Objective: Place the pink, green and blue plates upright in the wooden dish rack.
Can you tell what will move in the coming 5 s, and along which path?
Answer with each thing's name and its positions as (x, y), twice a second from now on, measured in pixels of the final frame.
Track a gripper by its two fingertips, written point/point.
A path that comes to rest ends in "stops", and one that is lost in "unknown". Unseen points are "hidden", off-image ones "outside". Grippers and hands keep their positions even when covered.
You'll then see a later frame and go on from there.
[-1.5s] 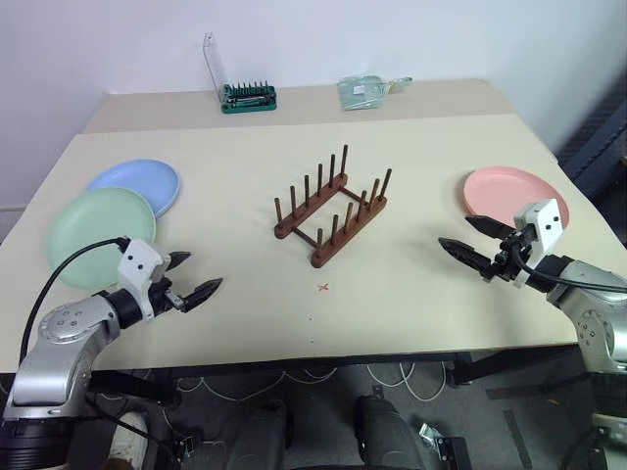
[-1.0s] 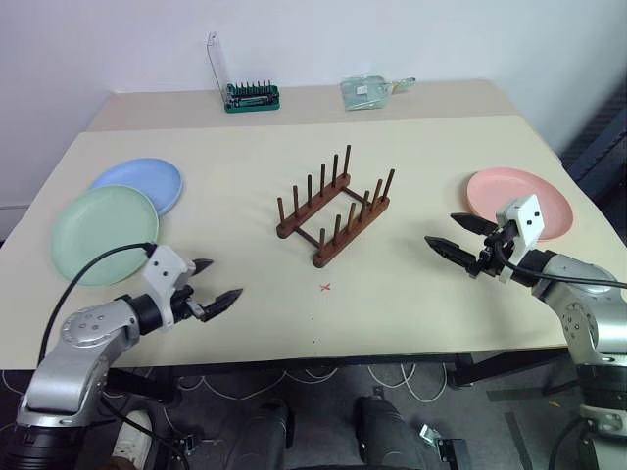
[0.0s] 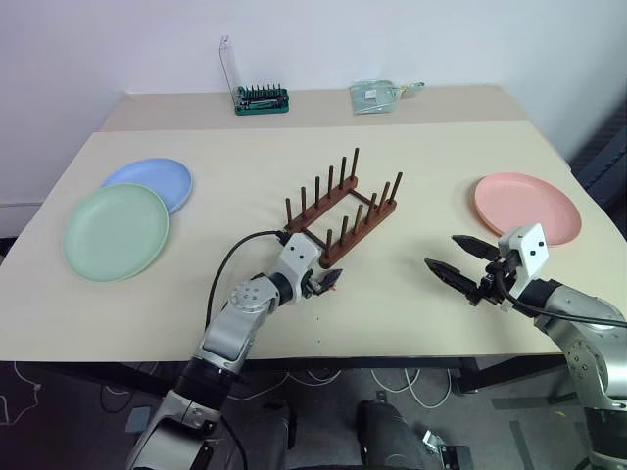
pink plate: (527, 210) (521, 207) (515, 205) (514, 205) (523, 209) (515, 205) (515, 205) (515, 205) (527, 203) (482, 81) (426, 101)
green plate: (116, 232) (110, 235) (104, 239) (104, 239) (114, 234) (105, 239) (103, 239) (103, 239) (104, 238) (107, 234) (108, 233)
blue plate: (145, 189) (139, 192) (133, 195) (133, 196) (143, 192) (135, 195) (133, 194) (132, 194) (133, 193) (136, 189) (137, 188)
left gripper: (317, 254)/(343, 269) (306, 258)/(325, 274) (295, 262)/(307, 278) (290, 276)/(292, 282) (306, 262)/(309, 264) (295, 241)/(298, 243) (289, 243)/(292, 244) (323, 266)/(325, 269) (331, 275)/(333, 278) (322, 272)/(324, 275) (318, 271)/(320, 274)
right gripper: (452, 237)/(424, 258) (444, 245)/(419, 266) (437, 254)/(414, 274) (415, 259)/(406, 268) (393, 247)/(391, 249) (400, 235)/(396, 238) (441, 234)/(432, 243) (488, 227)/(482, 237) (500, 225)/(496, 233) (472, 105)/(465, 110) (431, 109)/(424, 112)

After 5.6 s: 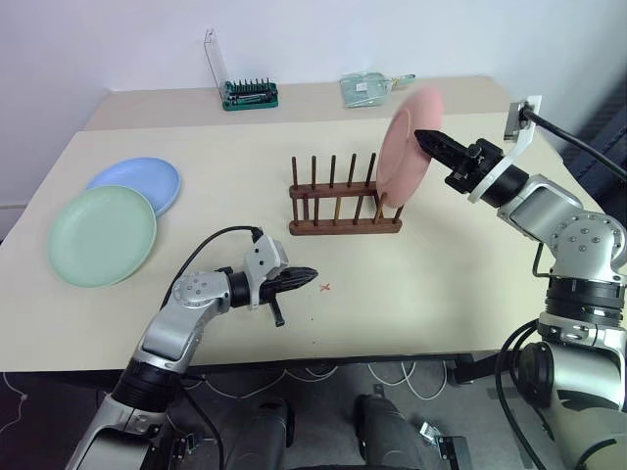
pink plate: (409, 147) (397, 163) (395, 163) (399, 164) (399, 164) (398, 164) stops
green plate: (102, 236) (101, 236) (95, 236) (104, 233) (122, 223) (160, 171) (265, 96) (303, 97) (301, 85) (323, 115) (337, 134)
left gripper: (316, 271)/(318, 274) (289, 255)/(295, 257) (92, 201)/(131, 202) (61, 272)/(67, 265) (72, 260)/(78, 256) (100, 198)/(106, 195) (194, 103)/(199, 100) (206, 97)/(219, 91) (121, 85)/(158, 70) (190, 170)/(223, 175) (216, 203)/(248, 215)
right gripper: (420, 129)/(413, 132) (472, 91)/(447, 95) (345, 170)/(332, 211) (330, 183)/(318, 220) (332, 187)/(322, 224) (321, 186)/(313, 205) (286, 193)/(289, 145) (287, 178)/(285, 164) (280, 149)/(279, 142) (312, 118)/(307, 116) (330, 95)/(318, 98)

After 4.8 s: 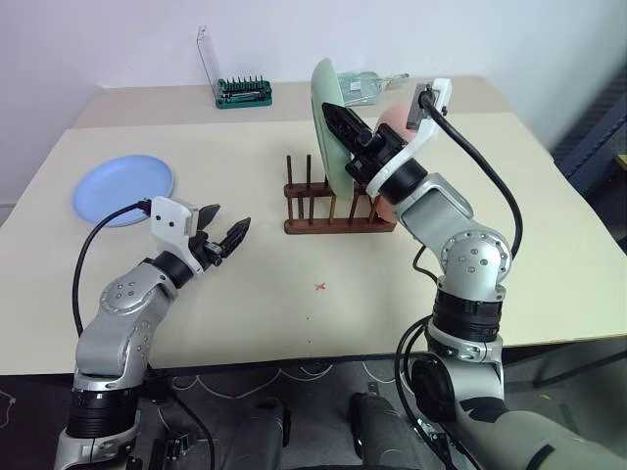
green plate: (334, 129) (342, 141) (349, 152) (358, 160) (367, 164) (367, 164) stops
blue plate: (123, 190) (122, 191) (121, 191) (121, 191) (125, 189) (160, 148) (195, 108) (253, 95) (286, 84) (296, 83) (291, 92)
left gripper: (220, 205)/(251, 217) (209, 200)/(244, 211) (198, 196)/(238, 204) (167, 191)/(202, 192) (105, 220)/(112, 210) (124, 177)/(131, 169) (143, 134)/(149, 128) (187, 110)/(193, 108) (212, 96)/(219, 94) (224, 93)/(230, 91) (200, 117)/(234, 111)
right gripper: (327, 104)/(322, 103) (335, 81)/(313, 90) (342, 58)/(303, 76) (331, 50)/(283, 80) (298, 73)/(257, 127) (282, 115)/(262, 126) (266, 156)/(267, 125) (262, 192)/(272, 129) (280, 198)/(281, 147) (289, 183)/(286, 159) (285, 159)/(281, 153)

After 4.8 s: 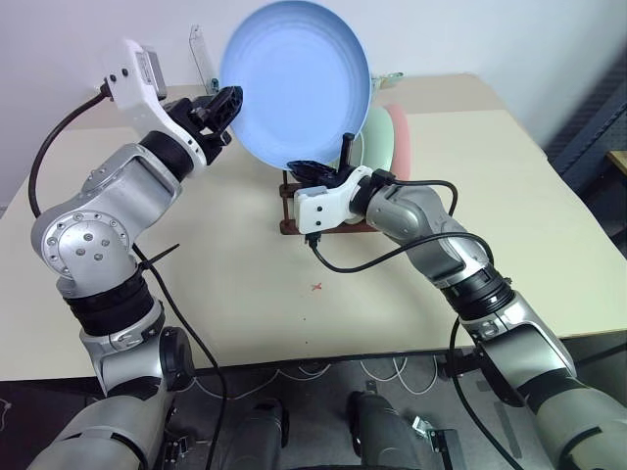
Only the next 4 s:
blue plate: (295, 86) (285, 100) (275, 115) (288, 143) (291, 158) (294, 165) (298, 165) stops
left gripper: (209, 96)/(241, 86) (188, 149)/(222, 147) (167, 202)/(204, 209) (196, 222)/(228, 234) (214, 237)/(244, 251) (227, 244)/(255, 260) (261, 247)/(286, 268) (278, 251)/(302, 274) (278, 252)/(302, 275)
right gripper: (290, 171)/(287, 164) (278, 141)/(273, 138) (266, 111)/(259, 112) (286, 118)/(280, 118) (291, 115)/(283, 116) (324, 82)/(305, 96) (375, 135)/(364, 148) (393, 186)/(391, 191) (369, 183)/(368, 188)

